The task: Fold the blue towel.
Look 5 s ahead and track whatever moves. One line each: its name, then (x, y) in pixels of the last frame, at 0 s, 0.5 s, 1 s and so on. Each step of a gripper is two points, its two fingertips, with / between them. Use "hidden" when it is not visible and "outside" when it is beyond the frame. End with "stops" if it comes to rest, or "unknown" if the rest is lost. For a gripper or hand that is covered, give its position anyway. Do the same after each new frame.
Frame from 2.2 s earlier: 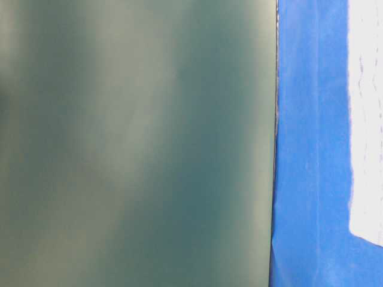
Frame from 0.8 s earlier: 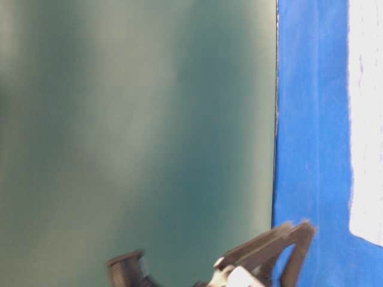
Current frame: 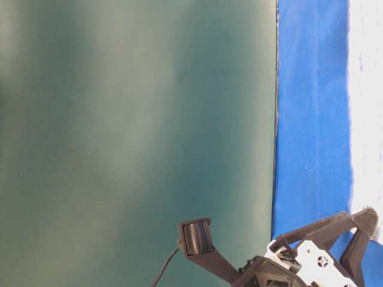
white towel with blue stripes: (367, 120) (367, 121) (361, 123) (355, 126) (356, 125) hidden hidden hidden hidden hidden hidden
left gripper: (347, 214)/(372, 212) (358, 211)/(363, 213) (343, 212)/(348, 215) (328, 213)/(332, 217) (341, 224)/(347, 230) (375, 262)/(376, 267) (382, 270)/(382, 275) (382, 264)/(382, 270) (382, 253)/(382, 259) (382, 247)/(382, 253) (382, 243)/(382, 249)

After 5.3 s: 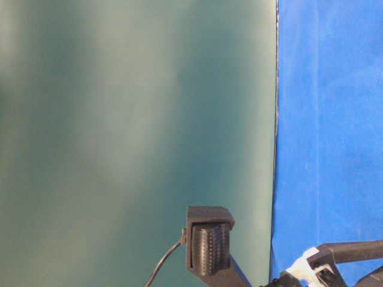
white towel with blue stripes: hidden hidden (379, 235) (332, 142) (335, 141) (313, 83) (289, 15) (283, 8) (306, 22) (329, 69) (337, 89)
left gripper: (382, 240)/(382, 246) (382, 244)/(382, 251) (382, 256)/(382, 262) (284, 246)/(291, 255) (281, 232)/(289, 241) (261, 123)/(272, 129) (244, 10)/(256, 10) outside outside (382, 94)/(382, 102) (382, 101)/(382, 94)

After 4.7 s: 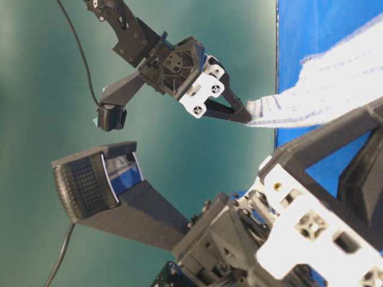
white towel with blue stripes: (337, 87) (337, 91) (346, 102) (346, 102) (346, 102) (346, 102) (346, 102) (346, 102) (344, 101) (337, 99) (335, 96)
left gripper: (382, 94)/(382, 102) (380, 107)/(381, 93) (283, 198)/(301, 218) (209, 224)/(216, 230) (220, 217)/(226, 222) (253, 160)/(258, 162) (281, 148)/(285, 151) (309, 136)/(311, 140) (306, 140)/(308, 143) (291, 138)/(294, 141) (291, 140)/(296, 143)
right gripper: (248, 121)/(250, 118) (248, 123)/(250, 120) (211, 98)/(214, 94) (197, 24)/(206, 15) (204, 17)/(214, 7) (245, 44)/(248, 40) (279, 62)/(282, 58) (312, 79)/(315, 75) (303, 78)/(306, 74) (287, 73)/(290, 69) (288, 56)/(292, 52)

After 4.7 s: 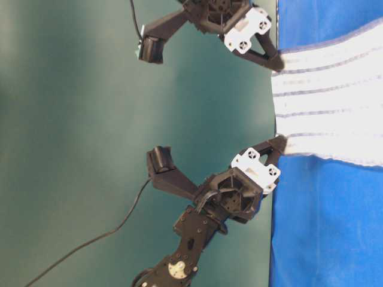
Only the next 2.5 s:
white towel with blue stripes: (333, 97) (336, 96) (363, 87) (373, 91) stops
left gripper: (281, 137)/(285, 140) (297, 141)/(302, 145) (362, 141)/(368, 146) (382, 163)/(382, 173) (376, 190)/(381, 213) (341, 216)/(373, 247)
right gripper: (279, 70)/(283, 66) (293, 48)/(298, 43) (347, 11)/(354, 6) outside outside (308, 1)/(320, 0)

